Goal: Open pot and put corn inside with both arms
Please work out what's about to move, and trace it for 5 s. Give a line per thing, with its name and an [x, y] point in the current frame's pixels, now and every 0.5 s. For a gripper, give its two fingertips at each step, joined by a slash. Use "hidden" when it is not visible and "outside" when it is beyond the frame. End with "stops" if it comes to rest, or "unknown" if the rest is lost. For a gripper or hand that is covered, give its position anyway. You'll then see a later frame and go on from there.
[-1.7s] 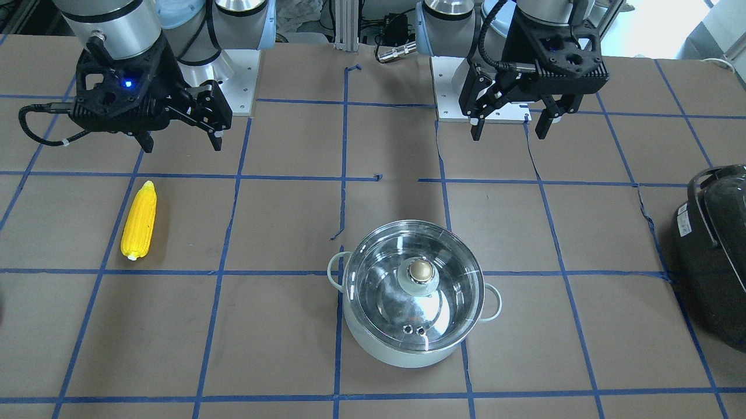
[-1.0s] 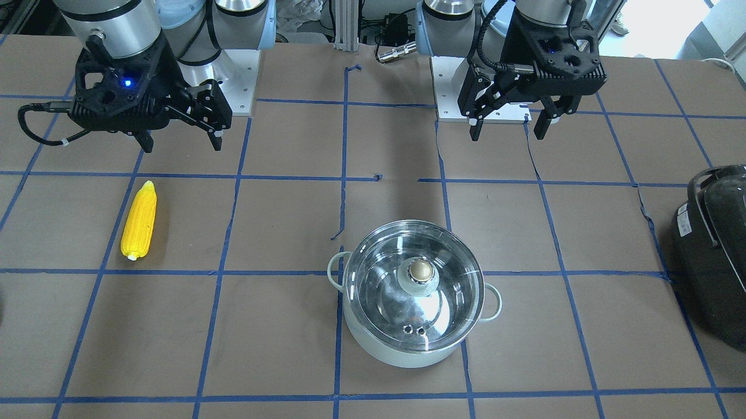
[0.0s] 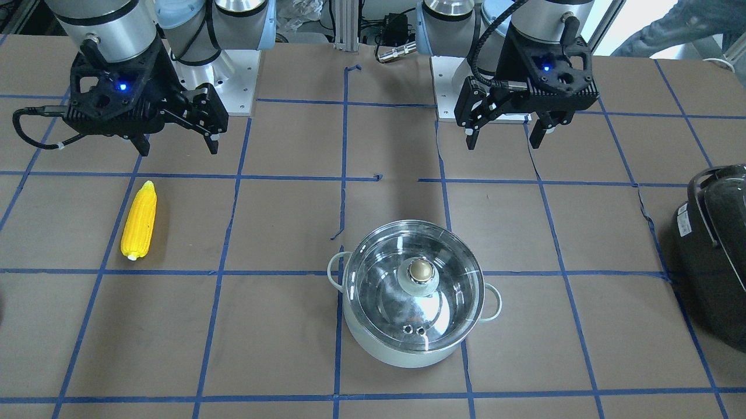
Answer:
robot's left gripper: [529, 147]/[471, 148] [526, 154]/[469, 155] [525, 155]/[467, 156] [525, 148]/[467, 148] [509, 183]/[450, 184] [467, 254]/[413, 260] [454, 276]/[403, 282] [450, 279]/[401, 284] [447, 279]/[401, 283] [439, 277]/[395, 281] [437, 276]/[396, 279]
robot's right gripper: [213, 150]/[149, 151] [213, 149]/[150, 151] [214, 150]/[151, 151] [215, 150]/[152, 151] [219, 150]/[157, 153] [220, 150]/[158, 152] [220, 150]/[158, 153] [221, 150]/[158, 152] [221, 150]/[159, 152] [203, 155]/[141, 156] [167, 170]/[106, 165]

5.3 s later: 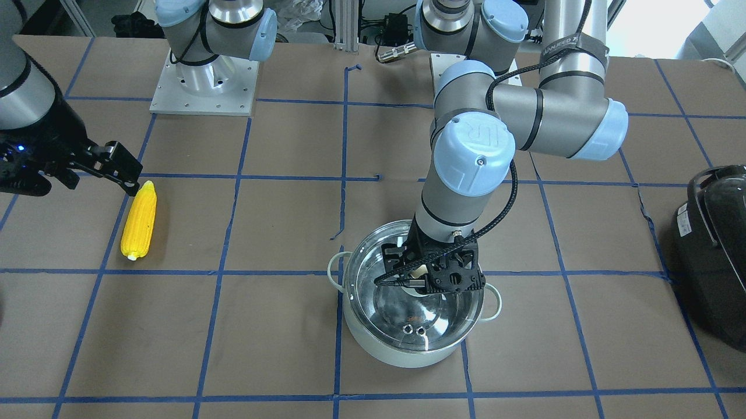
yellow corn cob: [139, 220] [139, 220] [139, 220] [139, 220] [138, 222] [136, 228] [134, 235] [182, 254] [236, 271] [302, 281] [369, 291]
glass pot lid: [415, 284] [414, 282] [415, 277] [460, 277] [541, 281] [561, 281] [580, 282] [577, 279] stops
robot's left gripper: [434, 276]/[398, 279] [429, 272]/[403, 274] [435, 262]/[407, 264] [491, 261]/[462, 264] [575, 275]/[547, 278] [608, 282]/[583, 282] [597, 275]/[574, 275] stops
robot's right gripper: [135, 190]/[79, 183] [149, 229]/[100, 228] [163, 234]/[117, 236] [160, 225]/[120, 224] [161, 223]/[128, 224] [154, 225]/[136, 225] [147, 241]/[131, 240] [195, 265]/[177, 264] [291, 278]/[272, 277] [383, 282]/[364, 281] [413, 282]/[396, 281]

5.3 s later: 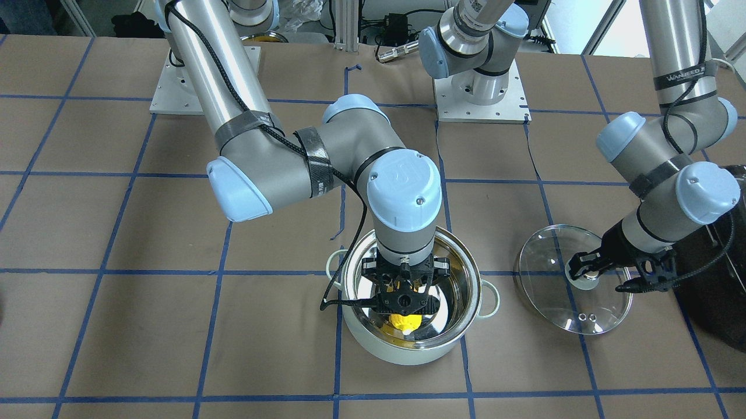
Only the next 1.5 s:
robot's left gripper: [592, 273]/[572, 276] [599, 272]/[569, 277] [620, 260]/[579, 266] [636, 204]/[590, 209]
robot's right gripper: [414, 286]/[396, 286] [417, 287]/[390, 287] [413, 255]/[361, 257] [319, 207]/[260, 207]

